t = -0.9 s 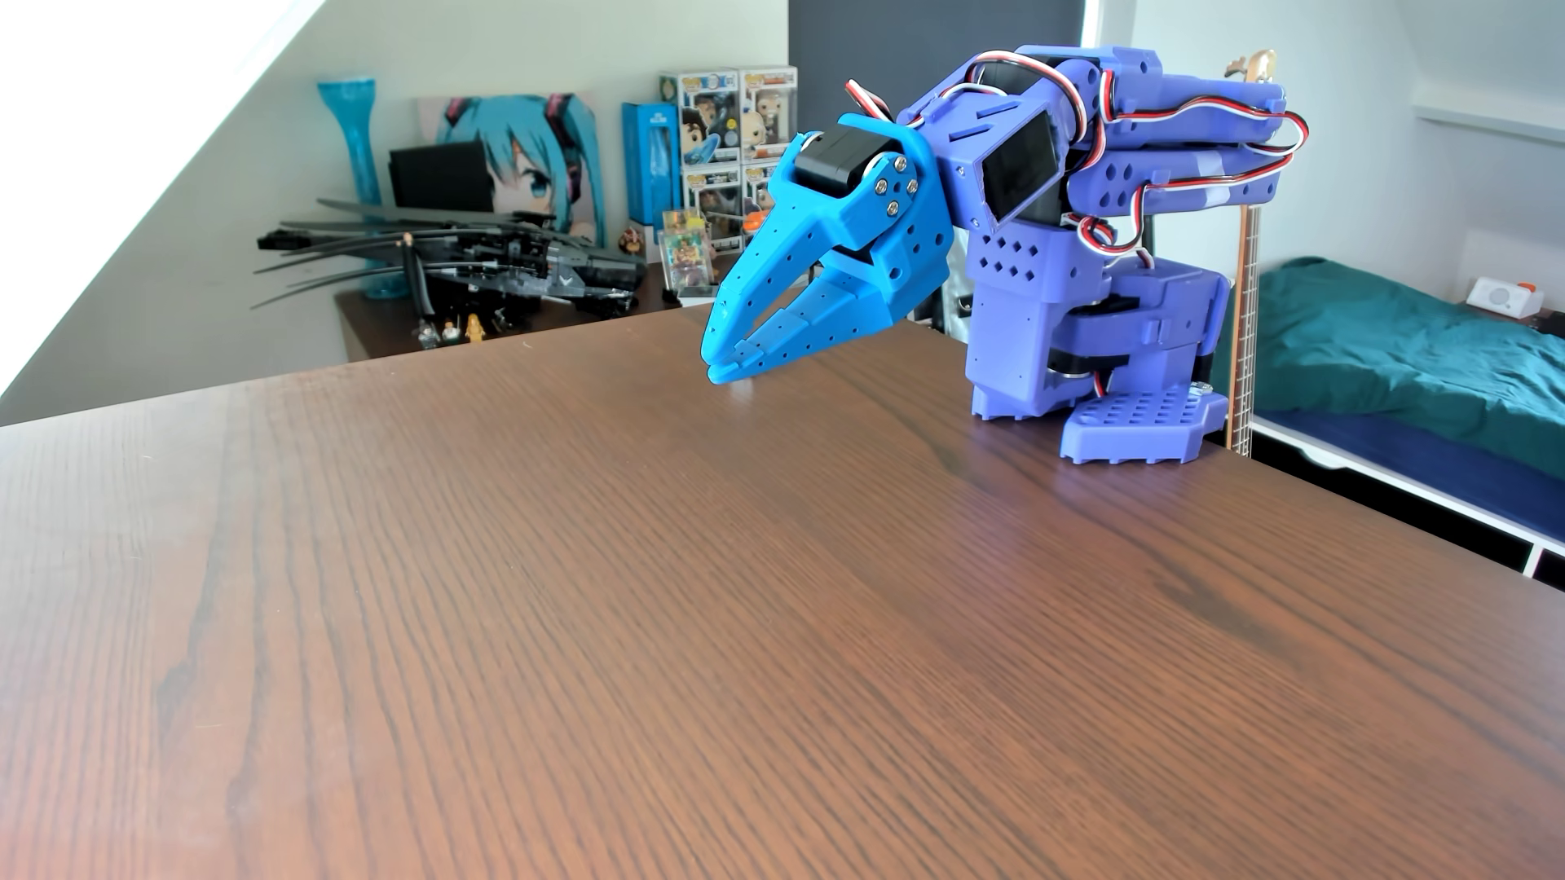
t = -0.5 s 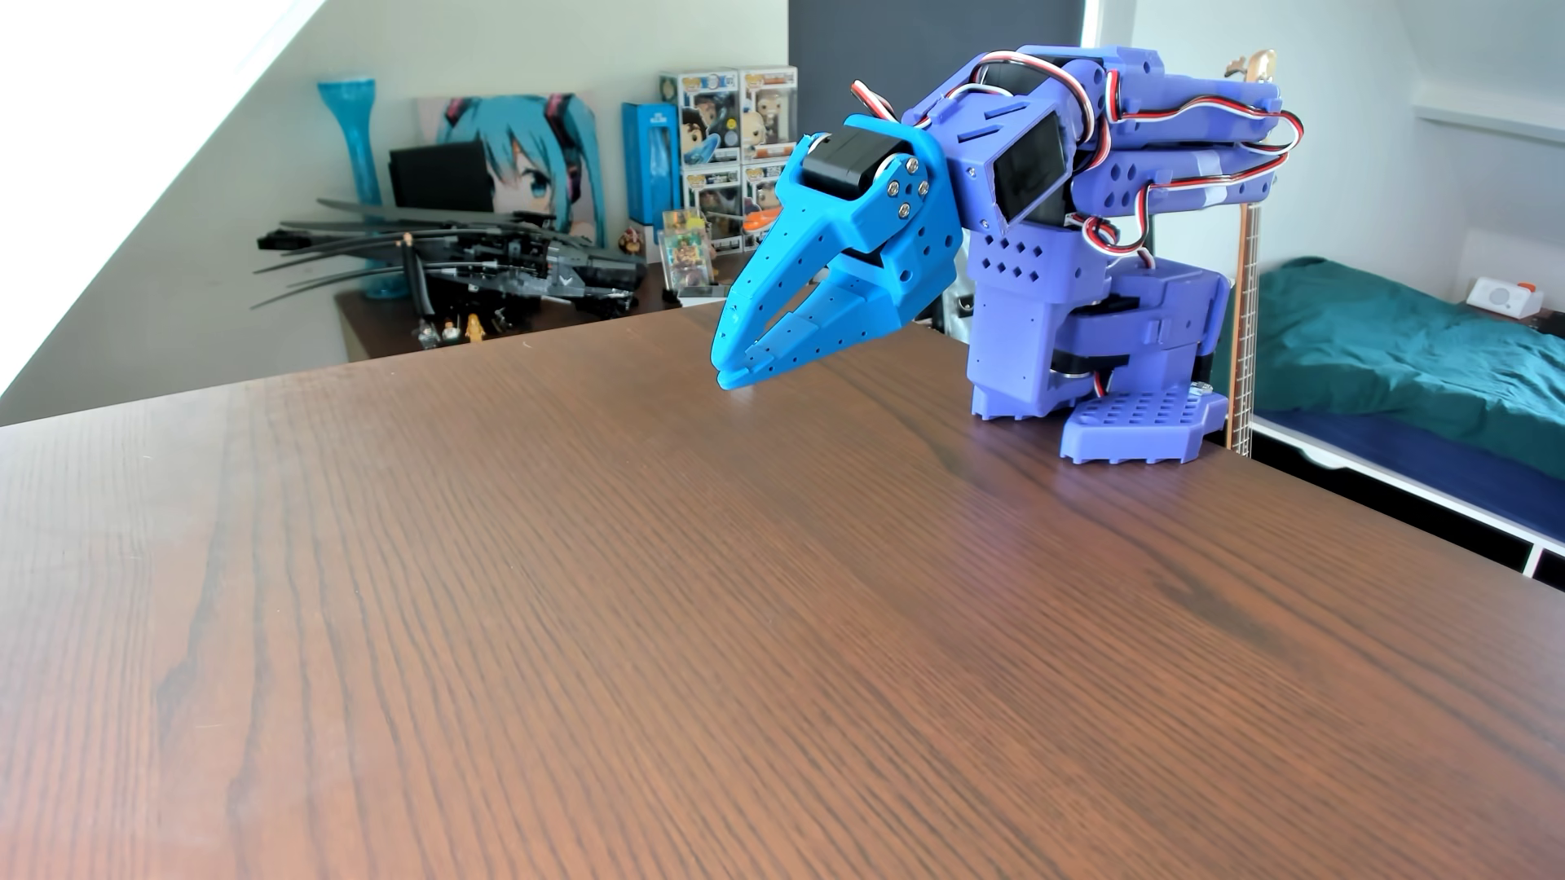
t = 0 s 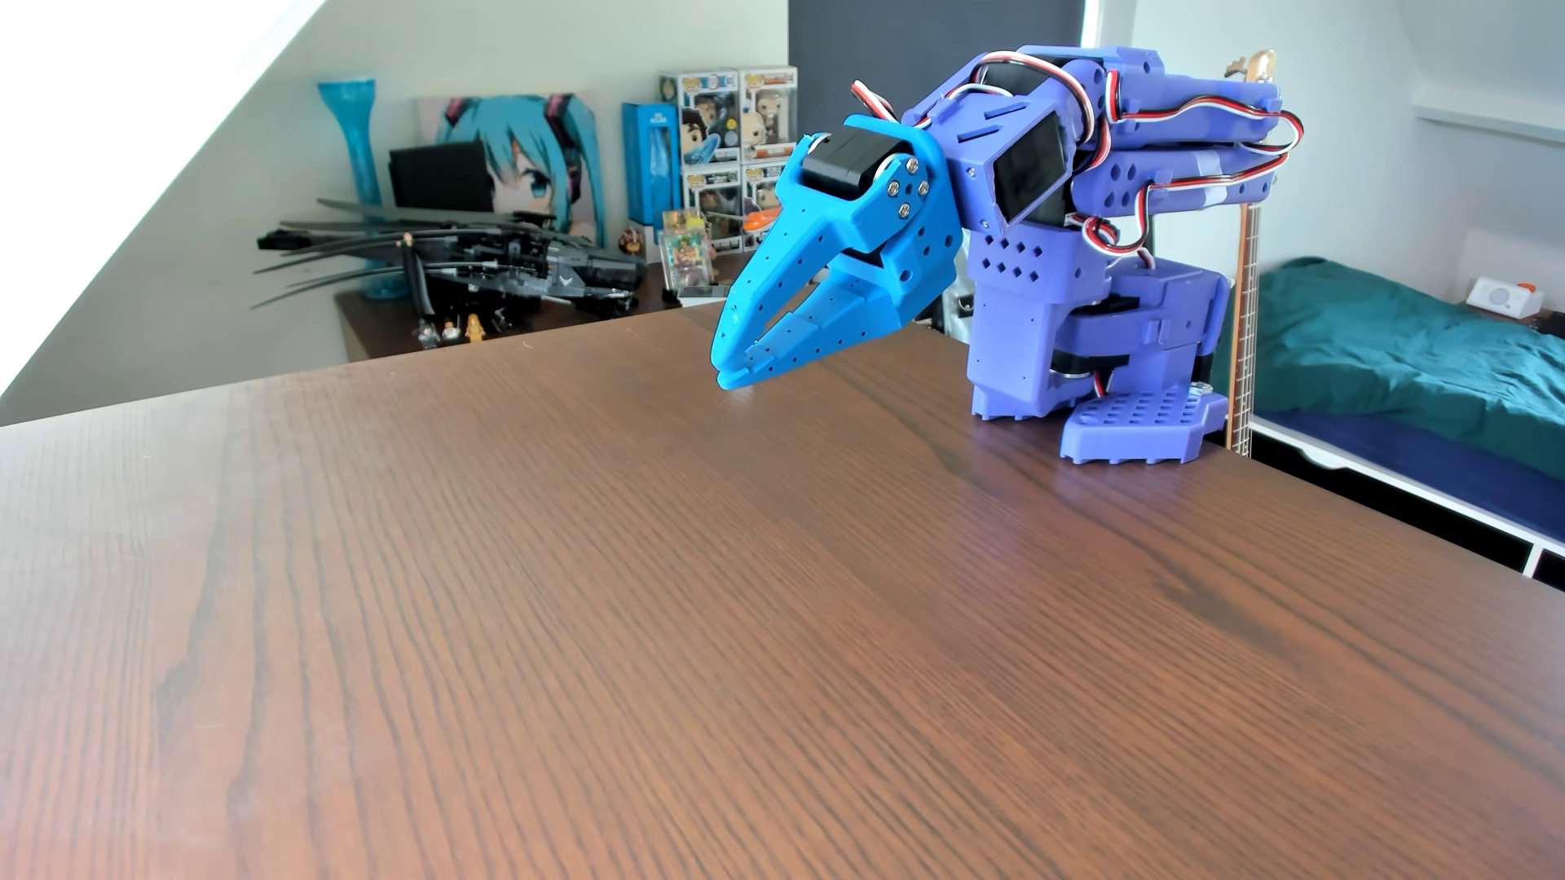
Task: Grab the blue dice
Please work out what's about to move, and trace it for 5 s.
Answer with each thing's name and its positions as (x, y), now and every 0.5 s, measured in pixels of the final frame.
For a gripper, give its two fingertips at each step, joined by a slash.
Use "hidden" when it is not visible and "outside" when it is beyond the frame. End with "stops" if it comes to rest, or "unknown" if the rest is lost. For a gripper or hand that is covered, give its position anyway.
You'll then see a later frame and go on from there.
blue dice with white pips: hidden (746, 357) (746, 357) (746, 357) (746, 357) (746, 357) (746, 357) (746, 357) (746, 357) (753, 354) (782, 354)
blue robot gripper: (714, 364)/(724, 384) (704, 232)/(714, 254) (718, 267)/(732, 279) (716, 296)/(759, 300) (701, 314)/(783, 317) (700, 328)/(786, 332) (704, 347)/(792, 350) (719, 372)/(809, 369) (719, 374)/(807, 372) (726, 367)/(814, 367) (758, 364)/(807, 364)

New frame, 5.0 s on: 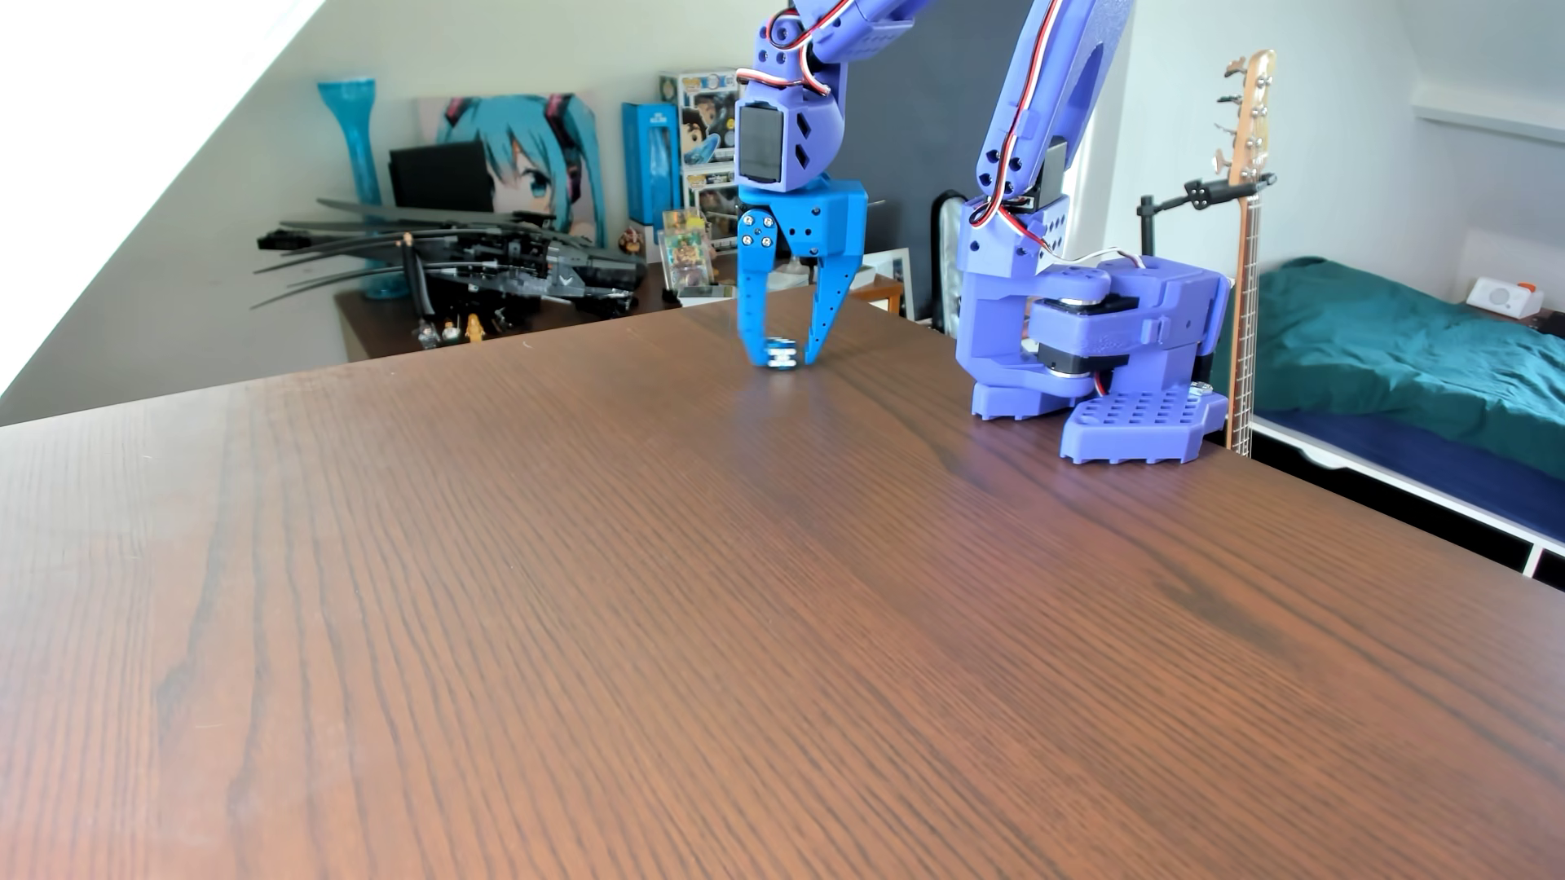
blue dice with white pips: (782, 354) (726, 330) (677, 18) (756, 2) hidden hidden (602, 138) (453, 412) (443, 387) stops
blue robot gripper: (758, 364)/(807, 364) (702, 335)/(748, 342) (660, 6)/(684, 48) (760, 0)/(746, 23) (778, 0)/(768, 5) outside outside outside (756, 44)/(759, 80) (760, 223)/(766, 247) (785, 348)/(795, 367)

